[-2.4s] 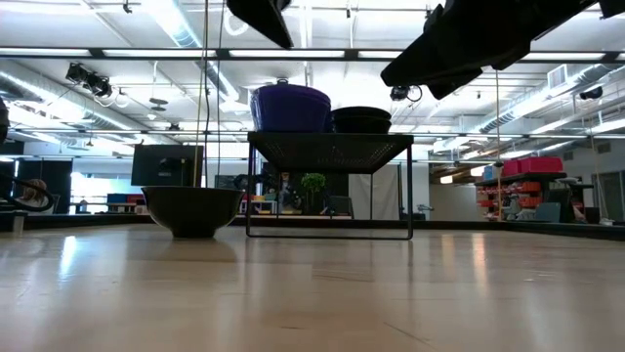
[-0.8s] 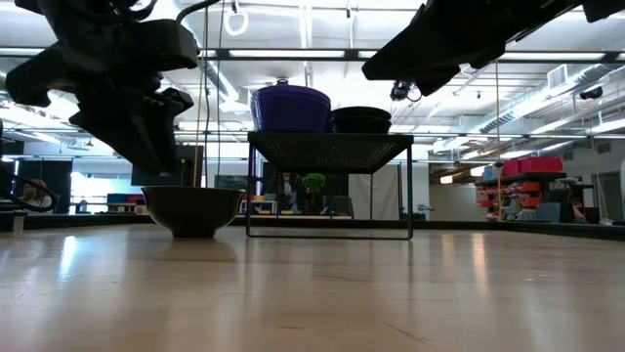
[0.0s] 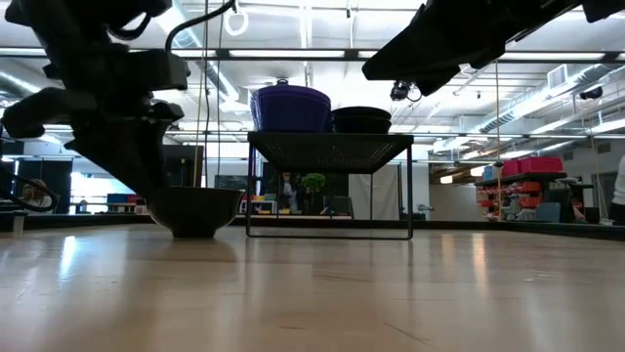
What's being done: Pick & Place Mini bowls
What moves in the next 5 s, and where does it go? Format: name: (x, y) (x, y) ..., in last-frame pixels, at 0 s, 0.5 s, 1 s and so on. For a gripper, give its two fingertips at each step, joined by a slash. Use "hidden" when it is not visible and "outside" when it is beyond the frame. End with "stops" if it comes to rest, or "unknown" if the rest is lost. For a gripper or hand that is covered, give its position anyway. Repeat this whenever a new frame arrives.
glossy black mini bowl: (192, 211) (192, 211) (193, 211) (212, 171) (260, 37) (270, 22) (401, 34) (424, 49) (375, 65) (365, 92) (366, 103)
robot's left gripper: (164, 189)/(148, 194) (172, 192)/(163, 194) (177, 205)/(170, 207) (178, 141)/(176, 140) outside outside outside (258, 63)/(235, 38) (265, 100)/(250, 77) (270, 103)/(256, 82) (271, 100)/(257, 78)
robot's right gripper: (369, 72)/(369, 73) (369, 72)/(369, 73) (369, 70)/(368, 71) (342, 19)/(340, 23) outside outside outside/(424, 1) outside (359, 35)/(360, 35) (364, 85)/(364, 85) (363, 95)/(363, 95)

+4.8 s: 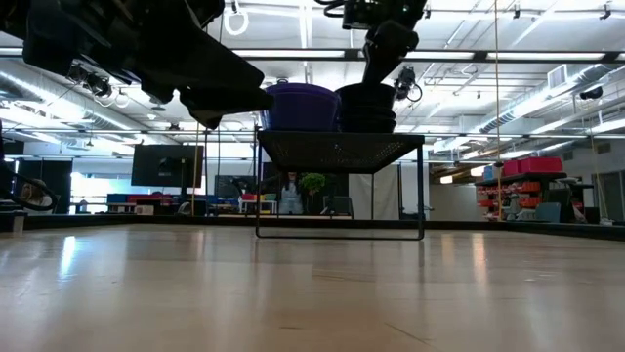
glossy black mini bowl: (365, 102) (367, 104) (366, 109) (366, 111) stops
robot's right gripper: (363, 95)/(363, 95) (363, 97)/(363, 97) (360, 99)/(360, 99) (358, 105)/(358, 106) (360, 103)/(360, 104) (365, 85)/(365, 87) (355, 84)/(355, 84) (360, 95)/(360, 95) (363, 97)/(363, 97) (378, 48)/(378, 48) (460, 3)/(460, 3)

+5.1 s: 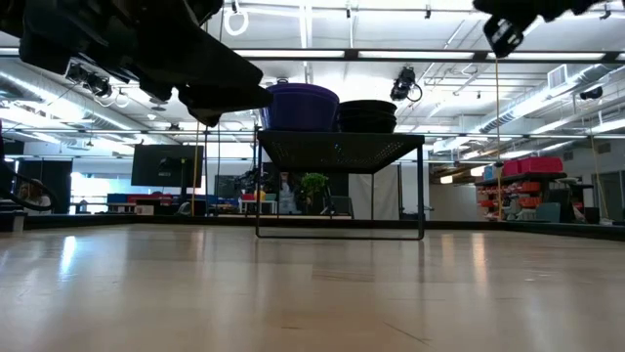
robot's left gripper: (269, 97)/(254, 75) (271, 99)/(259, 77) (276, 102)/(267, 81) (277, 101)/(268, 79) (264, 70)/(257, 54) (172, 77)/(172, 76) (154, 106)/(154, 106) (159, 87)/(159, 87) (144, 73)/(144, 73) (151, 78)/(149, 77) (152, 70)/(150, 69)
robot's right gripper: (474, 4)/(473, 4) (509, 11)/(509, 11) (511, 59)/(511, 59) (507, 78)/(507, 78) stops

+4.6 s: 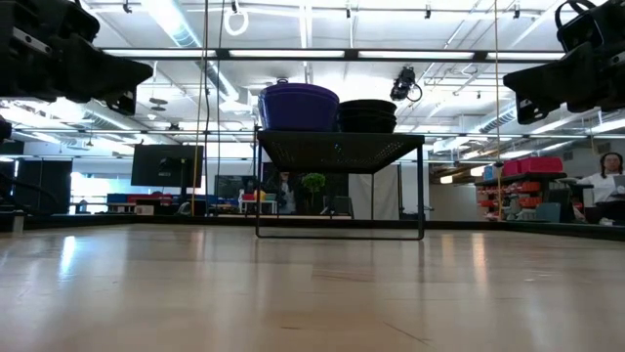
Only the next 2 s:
robot's right gripper: (507, 81)/(505, 82) (510, 71)/(508, 73) stops

